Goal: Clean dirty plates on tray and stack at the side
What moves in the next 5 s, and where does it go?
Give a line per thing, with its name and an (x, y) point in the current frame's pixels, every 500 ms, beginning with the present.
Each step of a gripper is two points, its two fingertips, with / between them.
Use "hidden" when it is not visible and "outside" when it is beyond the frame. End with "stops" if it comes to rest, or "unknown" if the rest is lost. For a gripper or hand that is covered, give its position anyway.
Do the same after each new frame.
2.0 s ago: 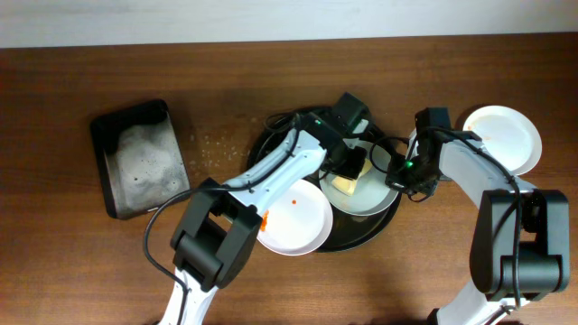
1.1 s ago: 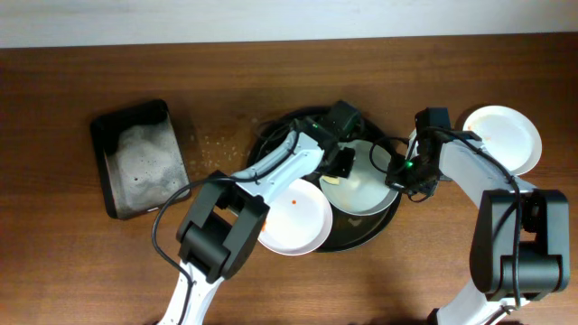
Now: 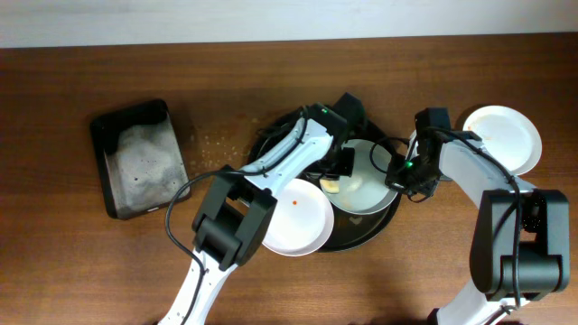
yellow sponge: (337, 174) (312, 128) (340, 172) (340, 174) (337, 173) (334, 173) (346, 166) (350, 168) (327, 147) (304, 126) (293, 137)
pale grey plate: (359, 177) (362, 180) (364, 181) (364, 181) (361, 180) (358, 180) (368, 173) (371, 172) (373, 168) (375, 165) (378, 152)
robot's left gripper: (336, 180)/(336, 180) (317, 129)/(317, 129) (342, 174)/(342, 174) (340, 177)/(340, 177) (337, 176)/(337, 176) (333, 176)/(335, 176) (317, 138)/(339, 142) (276, 126)/(300, 130) (350, 180)/(365, 183) (309, 137)/(309, 137) (294, 153)/(294, 153)
robot's right gripper: (392, 188)/(392, 188) (393, 190)/(398, 192) (399, 178)/(408, 181) (397, 182)/(405, 184) (392, 184)/(401, 187) (393, 187)/(393, 187) (408, 177)/(408, 177) (408, 159)/(408, 159) (405, 161)/(406, 161) (417, 155)/(418, 155) (407, 141)/(408, 141)

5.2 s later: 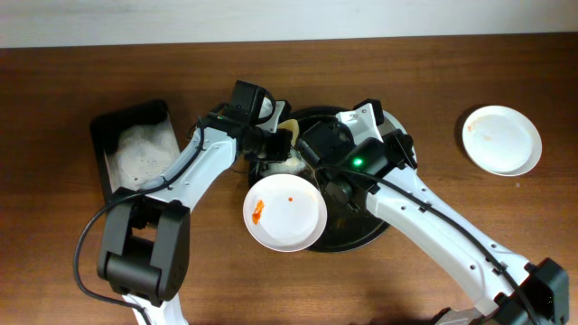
yellow sponge: (289, 141) (289, 141) (289, 142) (290, 143) (291, 144) (291, 141) (164, 149) (137, 168) (141, 179) (144, 176) (146, 177)
pale grey plate: (379, 147) (379, 148) (382, 154) (416, 147) (496, 120) (505, 136) (503, 140) stops
robot's left gripper: (293, 153)/(293, 153) (293, 153)/(293, 153) (293, 153)/(293, 153) (294, 154)/(294, 154) (295, 155)/(295, 155) (297, 155)/(297, 155) (144, 146)/(145, 146) (123, 175)/(149, 168) (137, 171)/(137, 170) (133, 180)/(157, 170) (134, 182)/(157, 171)
robot's right gripper: (409, 140)/(409, 140) (409, 140)/(409, 140) (406, 150)/(406, 150) (438, 159)/(438, 159) (542, 142)/(542, 143) (528, 143)/(539, 159) (413, 132)/(433, 137) (404, 140)/(424, 144) stops

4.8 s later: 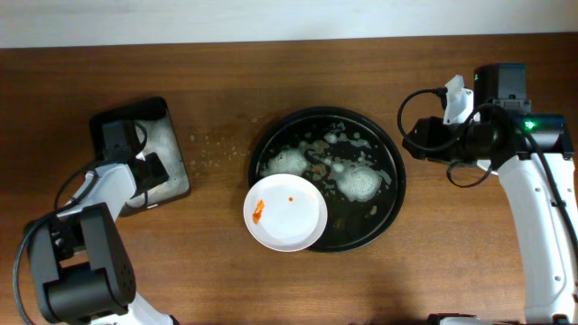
yellow sponge: (144, 175) (147, 179) (148, 179) (146, 169) (144, 151) (143, 150) (217, 135) (287, 149) (345, 158) (346, 154) (327, 163)
pinkish white plate: (284, 212) (284, 212) (284, 212) (284, 212) (284, 212) (291, 224) (336, 177) stops
robot's left gripper: (141, 183)/(159, 174) (140, 186)/(160, 176) (131, 178)/(153, 167) (147, 175)/(147, 175) (145, 159)/(145, 159) (144, 158)/(144, 158) (219, 138)/(219, 138) (345, 159)/(345, 159) (337, 160)/(337, 160) (351, 155)/(351, 155) (327, 152)/(327, 152)
robot's right gripper: (404, 143)/(424, 147) (404, 143)/(424, 147) (404, 143)/(424, 147) (404, 143)/(424, 147) (341, 198)/(358, 196) (330, 217)/(330, 217) (375, 175)/(375, 175) stops

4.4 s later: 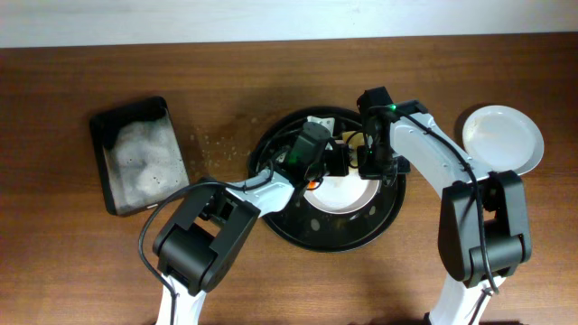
yellow sponge: (350, 152) (331, 161) (311, 171) (305, 175) (308, 176) (313, 177) (320, 180) (318, 177) (302, 163) (285, 150) (285, 150)
pinkish white plate: (340, 175) (337, 176) (335, 177) (334, 179) (334, 182) (333, 184) (333, 184) (339, 181) (354, 175) (370, 170) (371, 168)
robot's left gripper: (354, 155)/(354, 155) (330, 152)/(330, 152) (321, 181)/(321, 181) (307, 163)/(307, 163) (308, 180)/(308, 180) (302, 169)/(302, 169) (327, 169)/(327, 169) (303, 175)/(303, 175) (288, 150)/(288, 150) stops
robot's right gripper: (377, 177)/(377, 177) (377, 178)/(377, 178) (377, 179)/(377, 179) (374, 179)/(375, 179) (370, 176)/(379, 177) (369, 184)/(370, 184) (370, 187)/(370, 187) (370, 187)/(370, 187) (378, 192)/(379, 192) (404, 156)/(404, 156) (395, 163)/(395, 163)

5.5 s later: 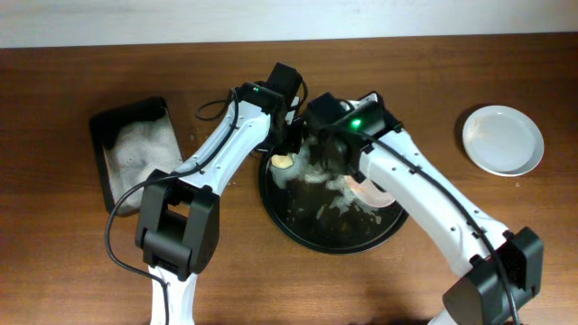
yellow sponge: (285, 150) (285, 150) (325, 145) (340, 179) (342, 181) (352, 203) (342, 184) (322, 162) (300, 157) (297, 158) (317, 165)
pinkish white plate: (372, 166) (377, 155) (377, 174) (377, 173) (378, 172) (379, 172) (378, 168) (381, 165) (391, 160) (394, 155) (383, 164)
robot's left gripper: (287, 150)/(287, 150) (287, 149)/(287, 149) (326, 145)/(326, 145) (347, 182)/(347, 182) (333, 172)/(333, 172) (351, 203)/(351, 203) (348, 186)/(348, 186) (328, 162)/(328, 162) (295, 154)/(295, 154) (293, 156)/(293, 156) (319, 147)/(319, 147)
robot's right gripper: (401, 146)/(401, 146) (407, 140)/(407, 140) (412, 164)/(412, 164) (410, 165)/(410, 165) (412, 165)/(412, 165) (414, 161)/(414, 161) (405, 159)/(405, 159) (407, 157)/(407, 157) (430, 146)/(430, 146) (417, 144)/(417, 143) (404, 155)/(404, 155)

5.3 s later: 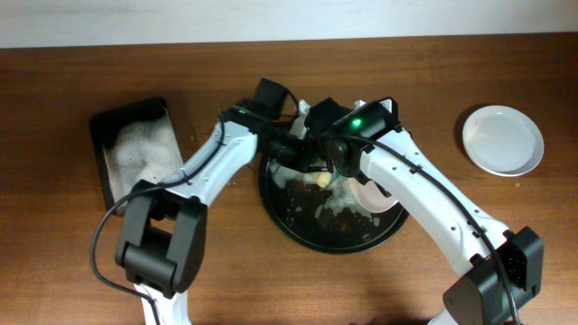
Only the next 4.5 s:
yellow sponge: (329, 170) (339, 173) (339, 178) (340, 169) (355, 196) hidden hidden hidden (312, 172) (312, 172)
pinkish white plate: (376, 170) (375, 169) (375, 167) (377, 164) (379, 164) (381, 160) (382, 159) (382, 160) (386, 160) (396, 162)
robot's left gripper: (332, 167)/(332, 167) (342, 165)/(342, 165) (341, 191)/(341, 191) (347, 160)/(347, 160) (360, 198)/(360, 198) (353, 173)/(353, 173) (361, 182)/(361, 182) (329, 166)/(330, 166) (307, 158)/(318, 158) (299, 137)/(316, 140)
robot's right gripper: (406, 157)/(406, 157) (400, 155)/(400, 155) (401, 153)/(401, 153) (402, 152)/(402, 152) (403, 150)/(403, 150) (403, 150)/(403, 150) (404, 150)/(404, 150) (404, 149)/(404, 149) (407, 146)/(407, 146) (435, 144)/(435, 144)

